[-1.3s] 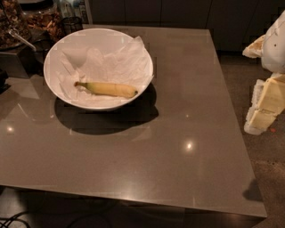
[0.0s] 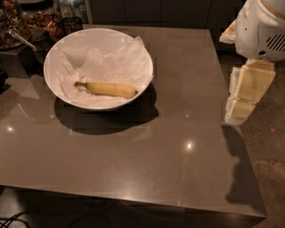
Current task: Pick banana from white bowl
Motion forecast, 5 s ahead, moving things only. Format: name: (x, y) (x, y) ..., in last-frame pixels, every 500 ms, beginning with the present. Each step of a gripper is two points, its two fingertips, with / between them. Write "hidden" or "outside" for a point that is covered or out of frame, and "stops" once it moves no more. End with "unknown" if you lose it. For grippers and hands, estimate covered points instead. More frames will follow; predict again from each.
robot gripper: (233, 122)/(221, 40) (211, 112)/(203, 35) (189, 102)/(184, 30) (164, 94)/(165, 25) (135, 89)/(144, 26) (110, 85)/(128, 31) (101, 84)/(122, 40) (103, 86)/(122, 54) (104, 89)/(121, 65) (106, 93)/(121, 71) (107, 96)/(122, 76)

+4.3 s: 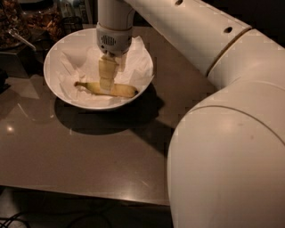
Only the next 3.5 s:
robot gripper: (106, 92)/(121, 70) (106, 95)/(122, 74) (107, 98)/(122, 79) (109, 100)/(122, 84) (113, 99)/(120, 87) (114, 97)/(120, 87) (117, 93)/(123, 83) (119, 91)/(125, 80)

